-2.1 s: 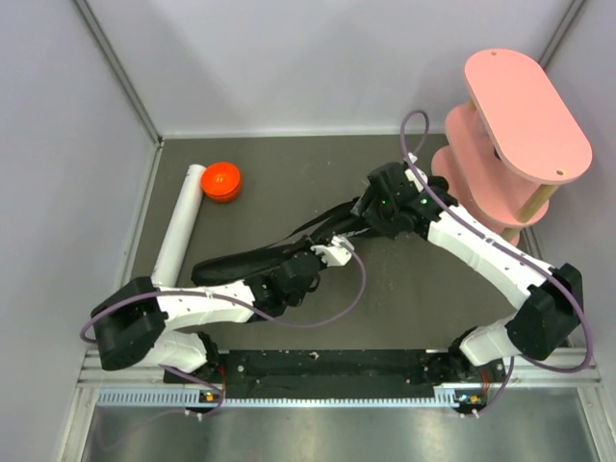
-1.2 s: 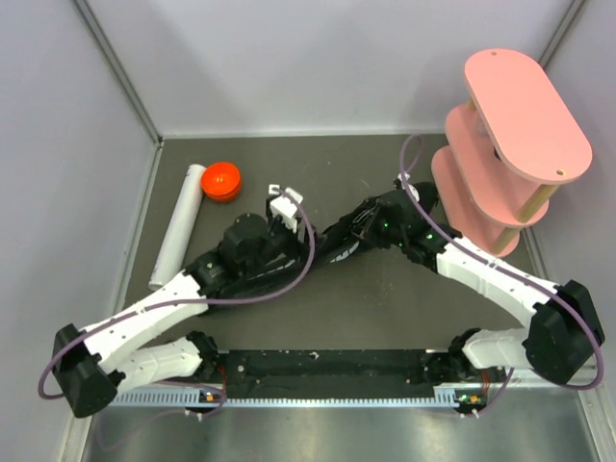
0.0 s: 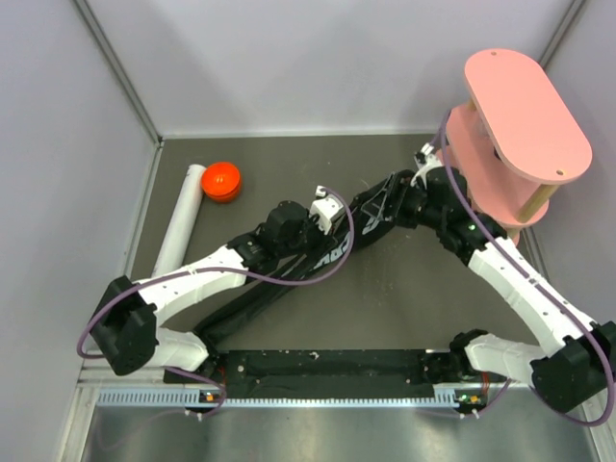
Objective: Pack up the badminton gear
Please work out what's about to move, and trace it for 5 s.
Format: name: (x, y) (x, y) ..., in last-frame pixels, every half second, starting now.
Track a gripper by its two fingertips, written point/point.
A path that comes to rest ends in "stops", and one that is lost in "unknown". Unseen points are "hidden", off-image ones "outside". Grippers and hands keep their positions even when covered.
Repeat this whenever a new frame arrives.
robot's left gripper: (335, 240)/(336, 241) (335, 245)/(336, 246) (337, 246)/(338, 247) (342, 253)/(342, 253) (338, 249)/(339, 250) stops
robot's right gripper: (364, 208)/(381, 212) (374, 202)/(378, 204) (368, 214)/(370, 214) (363, 204)/(367, 207) (376, 204)/(396, 205) (373, 188)/(382, 186) (368, 212)/(377, 208) (367, 214)/(372, 212) (371, 213)/(375, 211) (365, 219)/(365, 219) (328, 233)/(328, 233)

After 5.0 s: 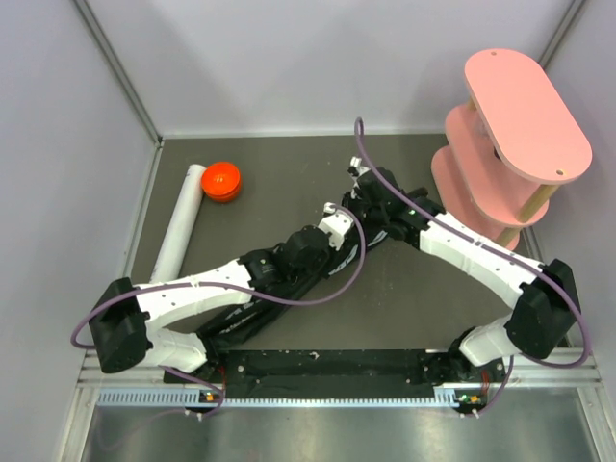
black Crossway racket bag: (313, 268) (312, 269) (310, 273) (307, 275) (305, 275) (304, 274) (304, 272) (304, 271) (313, 252) (320, 239) (327, 235)
robot's left gripper: (336, 252)/(337, 253) (339, 252)/(340, 253) (343, 259)/(344, 259) (330, 250)/(343, 258) (347, 250)/(358, 254) (353, 249)/(356, 250) (356, 248)/(356, 248) (353, 243)/(353, 243) (306, 258)/(306, 258) (305, 271)/(305, 271) (315, 264)/(315, 264)
robot's right gripper: (329, 234)/(329, 234) (361, 204)/(389, 211) (375, 215)/(396, 231) (381, 220)/(383, 223) (381, 220)/(383, 223) (381, 220)/(383, 223) (381, 220)/(383, 222) (380, 219)/(382, 221) (372, 192)/(374, 193) (353, 172)/(376, 179) (346, 225)/(371, 233)

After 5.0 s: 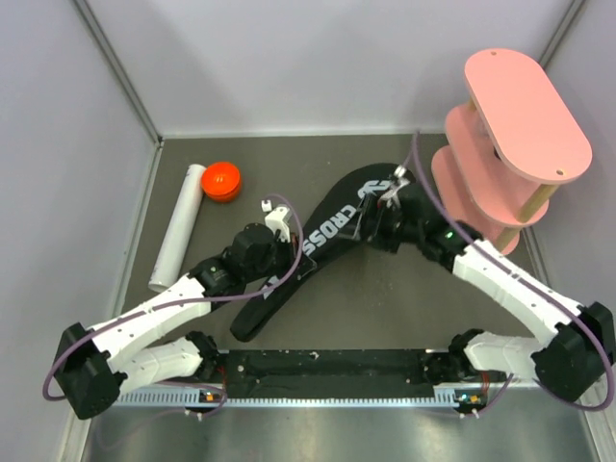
black Crossway racket bag: (327, 235) (333, 232) (342, 217) (350, 201) (354, 198) (355, 202) (355, 218) (355, 231) stops
robot's left gripper: (315, 264)/(315, 264) (321, 271)/(321, 271) (315, 274)/(315, 274) (304, 303)/(304, 303) (295, 322)/(295, 322) (294, 319)/(308, 326) (306, 272)/(324, 282) (314, 271)/(331, 280) (317, 273)/(333, 281) (306, 261)/(324, 270) (272, 237)/(291, 248)
robot's right gripper: (340, 232)/(363, 241) (328, 252)/(334, 260) (340, 225)/(340, 225) (349, 212)/(349, 212) (351, 211)/(351, 211) (355, 223)/(355, 223) (358, 253)/(358, 253) (359, 246)/(359, 246) (382, 239)/(390, 238) (391, 217)/(403, 214) (430, 209)/(455, 200)

